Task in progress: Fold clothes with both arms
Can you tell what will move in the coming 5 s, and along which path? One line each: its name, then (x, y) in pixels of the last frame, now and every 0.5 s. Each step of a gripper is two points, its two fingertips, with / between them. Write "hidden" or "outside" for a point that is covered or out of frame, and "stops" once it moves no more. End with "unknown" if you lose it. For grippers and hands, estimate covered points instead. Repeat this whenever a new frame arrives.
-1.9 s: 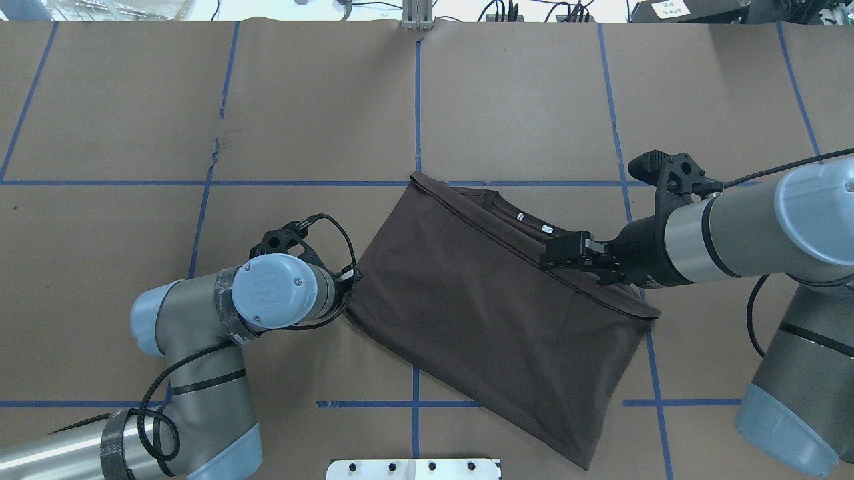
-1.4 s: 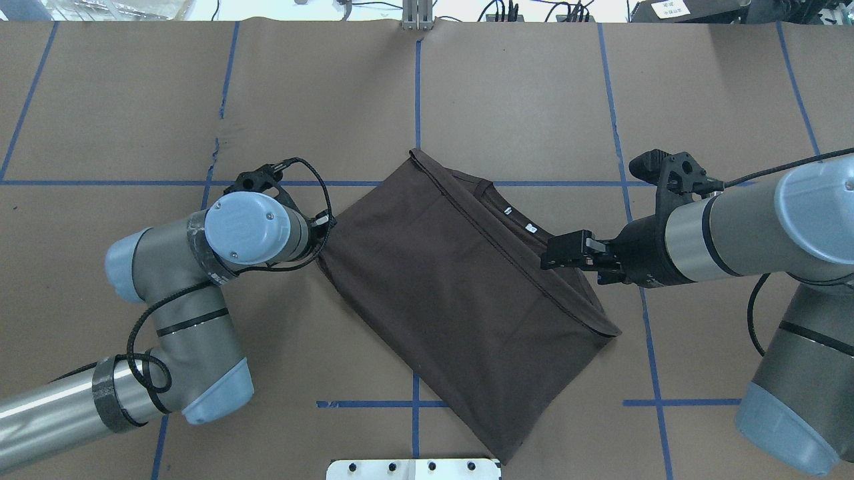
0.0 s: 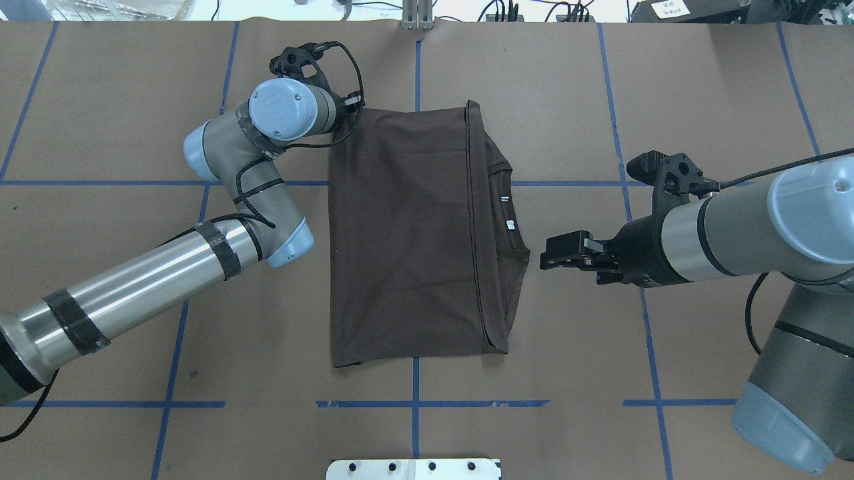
robot's left gripper: (342, 113)/(345, 112) (334, 106)/(365, 95) (327, 107)/(371, 93) (283, 125)/(334, 114) (270, 132)/(325, 121) (269, 134)/(323, 123) (267, 136)/(321, 125) (268, 136)/(322, 125) (272, 139)/(325, 126) (282, 145)/(335, 132) (286, 174)/(337, 160)
robot's right gripper: (543, 263)/(595, 276) (540, 263)/(592, 276) (535, 267)/(589, 271) (487, 284)/(541, 281) (471, 310)/(523, 305) (474, 325)/(524, 317) (481, 326)/(530, 316) (488, 323)/(537, 313) (501, 310)/(550, 298) (531, 301)/(581, 289) (511, 272)/(564, 261)

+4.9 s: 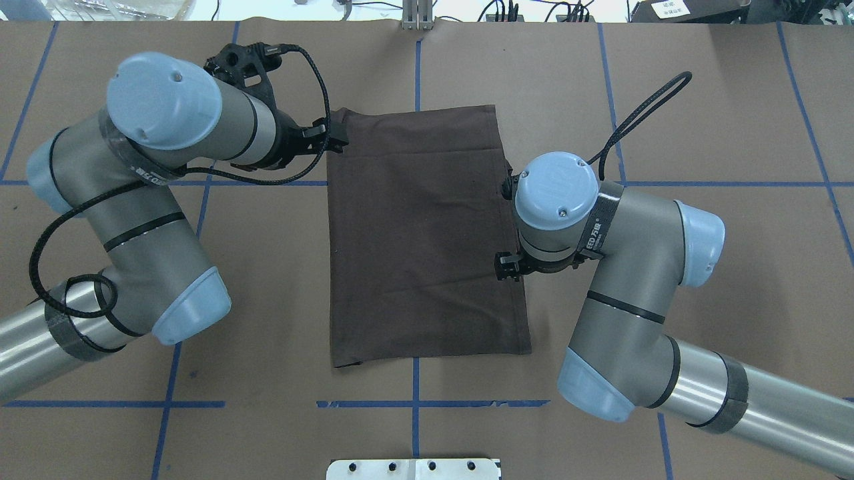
robot's left gripper: (285, 162)/(337, 148) (306, 278)/(354, 254) (328, 355)/(370, 325) (326, 359)/(365, 331) (327, 358)/(363, 333) (338, 351)/(354, 340) (345, 347)/(346, 347) stops
robot's right gripper: (518, 277)/(570, 265) (496, 253)/(552, 245) (497, 242)/(555, 237) (499, 239)/(557, 235) (500, 236)/(558, 233) (503, 230)/(562, 228) (504, 228)/(563, 227) (493, 245)/(550, 260) (470, 300)/(518, 329) (470, 313)/(511, 346) (475, 320)/(516, 352)

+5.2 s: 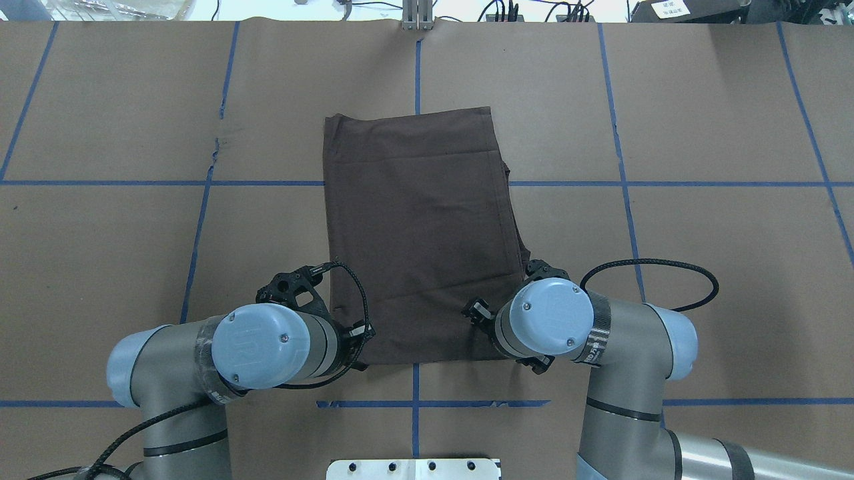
dark brown T-shirt: (423, 240) (423, 240) (423, 240) (423, 240) (423, 240) (423, 240) (423, 240) (423, 240) (416, 262) (410, 276) (407, 277)
robot's left gripper: (350, 347)/(350, 347) (349, 346)/(350, 346) (350, 346)/(351, 346) (350, 346)/(351, 345) (350, 345)/(351, 345) (349, 344)/(350, 343) (349, 343)/(349, 343) (348, 343)/(348, 343) (344, 360)/(345, 360) (329, 405)/(330, 404) (336, 370)/(337, 369)
robot's right gripper: (477, 323)/(518, 356) (478, 327)/(518, 359) (478, 330)/(519, 362) (482, 334)/(518, 362) (485, 337)/(514, 359) (486, 337)/(505, 351) (493, 337)/(494, 338) (488, 333)/(489, 333) (479, 347)/(480, 348) (471, 374)/(472, 375) (474, 340)/(475, 341)

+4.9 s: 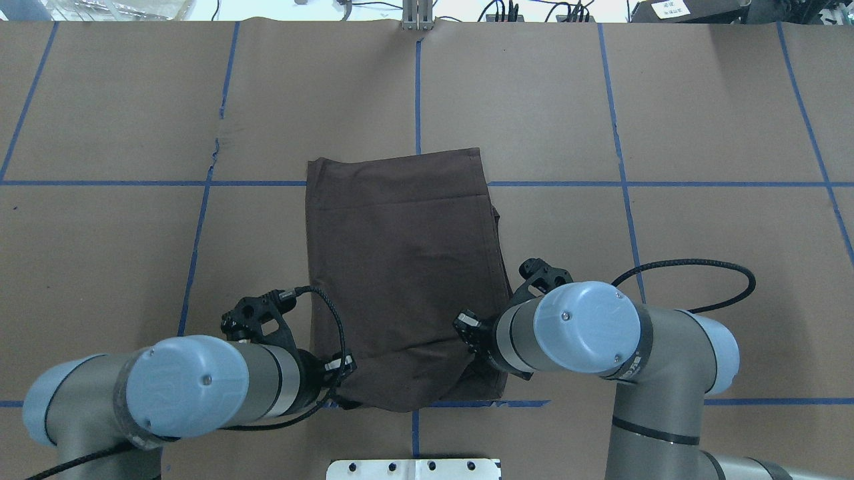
dark brown T-shirt: (407, 281) (407, 256) (403, 234) (402, 221) (401, 207) (400, 205) (400, 205) (400, 205) (398, 201) (390, 189) (382, 177)
robot's left gripper: (335, 383)/(336, 383) (327, 287)/(328, 286) (323, 209)/(324, 209) (333, 169)/(333, 169) (295, 96)/(314, 87) (283, 89)/(325, 70) (325, 127)/(359, 111) (339, 135)/(355, 128) (344, 143)/(359, 137) (353, 139)/(354, 138) (316, 102)/(317, 102)
robot's right gripper: (473, 350)/(474, 351) (466, 266)/(468, 267) (444, 186)/(445, 187) (443, 155)/(443, 156) (453, 117)/(473, 132) (458, 90)/(495, 117) (471, 68)/(509, 97) (477, 63)/(515, 93) (481, 65)/(519, 95) stops

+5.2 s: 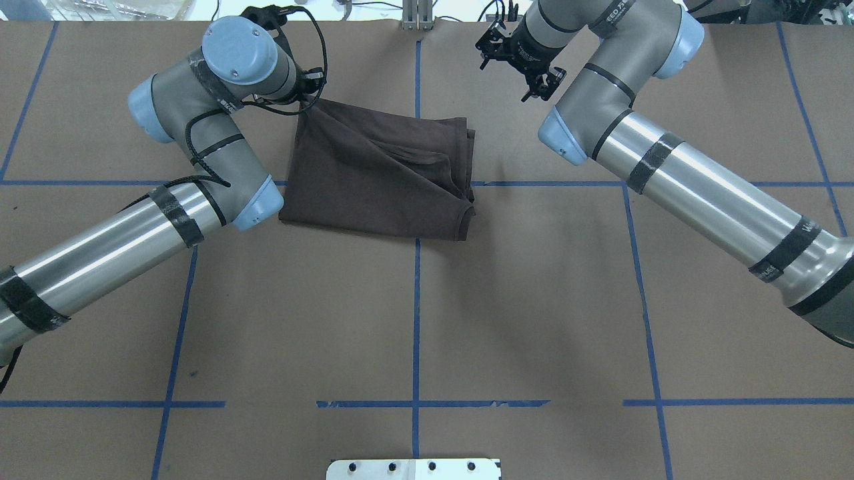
dark brown T-shirt: (379, 172) (379, 172) (379, 172) (379, 172) (379, 172) (379, 172) (379, 172) (379, 172) (380, 171) (393, 163) (396, 159)
robot's left gripper: (303, 97)/(303, 96) (290, 96)/(309, 90) (287, 93)/(331, 80) stops
robot's right gripper: (485, 68)/(523, 97) (486, 69)/(524, 98) (455, 114)/(498, 131) (428, 143)/(470, 146) (432, 159)/(466, 157) (437, 159)/(461, 157) (431, 160)/(453, 158) (438, 162)/(445, 161) (446, 151)/(446, 151) (463, 121)/(464, 121) (465, 113)/(490, 111)

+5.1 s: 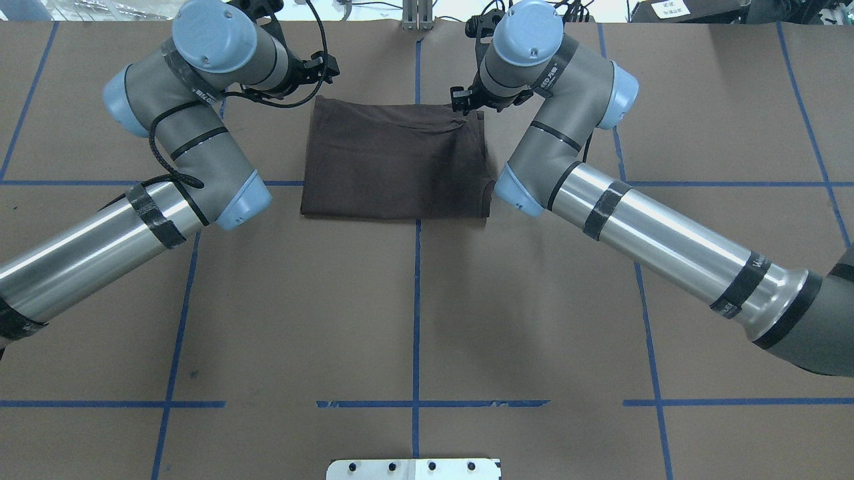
robot's left gripper: (281, 94)/(327, 80) (189, 94)/(239, 87) outside/(46, 80) outside outside outside outside outside outside outside outside
robot's right gripper: (469, 111)/(497, 108) (581, 89)/(627, 80) (797, 74)/(848, 55) outside outside outside outside outside outside outside outside

